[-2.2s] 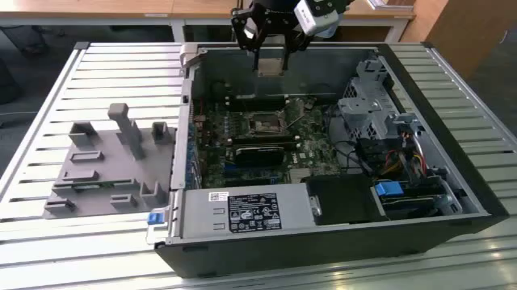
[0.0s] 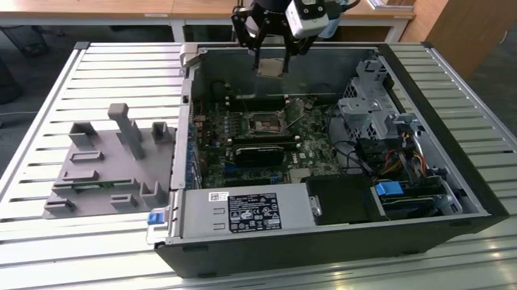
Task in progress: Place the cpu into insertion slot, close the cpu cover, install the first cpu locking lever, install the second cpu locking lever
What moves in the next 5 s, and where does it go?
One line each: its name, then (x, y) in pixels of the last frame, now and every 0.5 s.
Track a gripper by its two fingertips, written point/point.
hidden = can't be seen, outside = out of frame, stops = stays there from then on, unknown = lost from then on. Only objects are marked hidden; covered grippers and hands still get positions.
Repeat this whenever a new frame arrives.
gripper: (283, 71)/(259, 68) (284, 72)/(260, 68) (284, 73)/(261, 68) (284, 75)/(261, 68) (285, 76)/(263, 68) (285, 78)/(264, 69) (285, 79)/(265, 69) stops

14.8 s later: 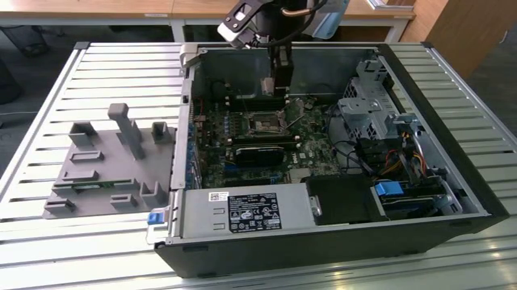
square silver CPU chip: (272, 86) (272, 87) (272, 88) (272, 90) (271, 92) (271, 93) (271, 94) (271, 96) (270, 98) stops
gripper: (279, 98)/(277, 82) (279, 99)/(277, 83) (279, 100)/(276, 84) (278, 101)/(275, 85) (278, 103)/(275, 87) (278, 104)/(275, 88) (277, 106)/(274, 90) (277, 108)/(274, 92) (276, 109)/(273, 93) stops

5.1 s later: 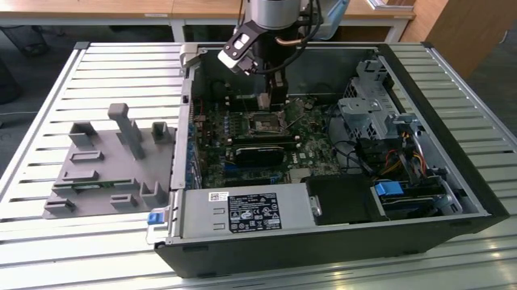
square silver CPU chip: (270, 101) (269, 102) (269, 104) (269, 105) (269, 106) (268, 107) (268, 108) (268, 110) (268, 111) stops
gripper: (274, 112)/(271, 97) (274, 114)/(271, 98) (274, 115)/(271, 100) (274, 117)/(271, 101) (274, 117)/(271, 102) (273, 118)/(270, 103) (273, 119)/(270, 105) (273, 121)/(270, 106) (272, 123)/(269, 108) stops

